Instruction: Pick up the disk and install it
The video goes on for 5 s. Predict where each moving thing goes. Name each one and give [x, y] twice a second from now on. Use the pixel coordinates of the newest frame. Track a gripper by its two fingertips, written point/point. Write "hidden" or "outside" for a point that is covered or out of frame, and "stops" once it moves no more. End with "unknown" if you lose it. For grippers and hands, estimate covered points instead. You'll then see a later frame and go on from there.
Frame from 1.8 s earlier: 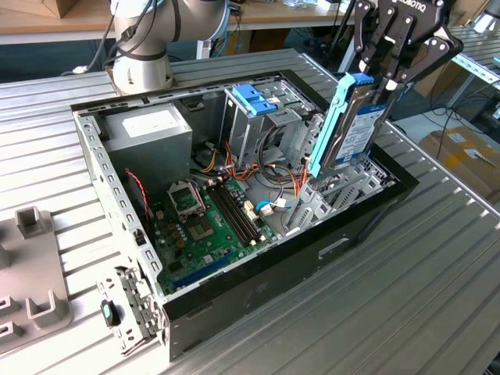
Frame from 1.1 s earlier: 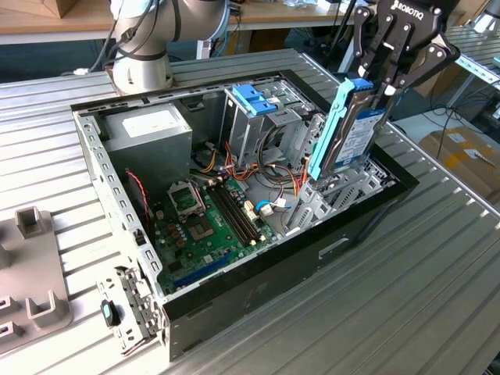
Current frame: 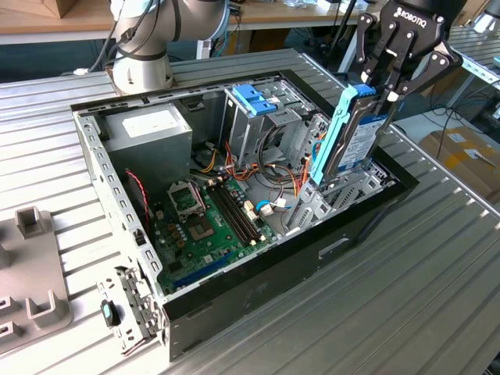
gripper: [368, 101]/[381, 111] [368, 101]/[381, 111] [369, 102]/[382, 112] [368, 104]/[381, 114] [367, 104]/[380, 115] [367, 104]/[380, 114] [367, 103]/[381, 113] [367, 104]/[380, 114] [366, 105]/[379, 115] [364, 106]/[378, 117] [362, 111]/[375, 121]

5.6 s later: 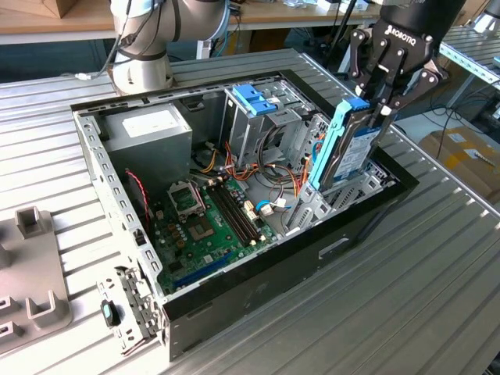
hard disk in blue caddy: [346, 146] [344, 151] [341, 156] [338, 161] [336, 166] [334, 169] [333, 172] [332, 175] [326, 187] [323, 195] [323, 196]
gripper: [361, 113]/[374, 123] [357, 119]/[370, 129] [354, 125]/[366, 135] [350, 131]/[362, 141] [347, 137]/[359, 147] [344, 142]/[355, 152] [342, 147]/[353, 157] [341, 148]/[352, 158] [340, 147]/[353, 159] stops

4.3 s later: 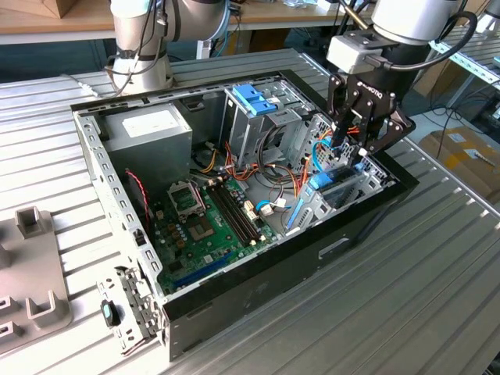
gripper: [339, 146]/[354, 160] [338, 145]/[355, 160] [337, 145]/[354, 161] [334, 151]/[351, 167] stops

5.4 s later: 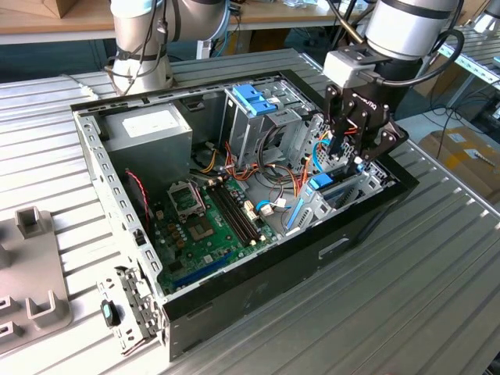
gripper: [335, 152]/[351, 168] [336, 150]/[353, 166] [338, 146]/[355, 162] [339, 145]/[356, 161] [339, 145]/[356, 161] [339, 144]/[356, 160] [340, 144]/[357, 160] [340, 144]/[357, 160] stops

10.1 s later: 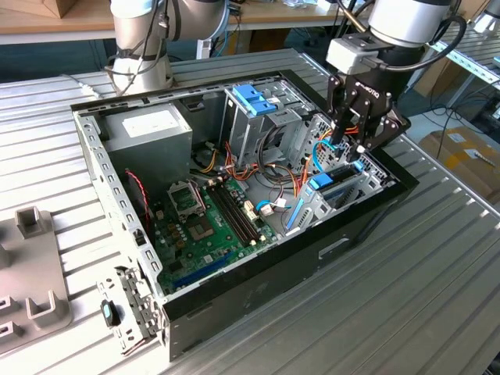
gripper: [337, 142]/[354, 157] [339, 142]/[356, 157] [338, 145]/[354, 160] [338, 145]/[354, 160] [343, 151]/[348, 155] stops

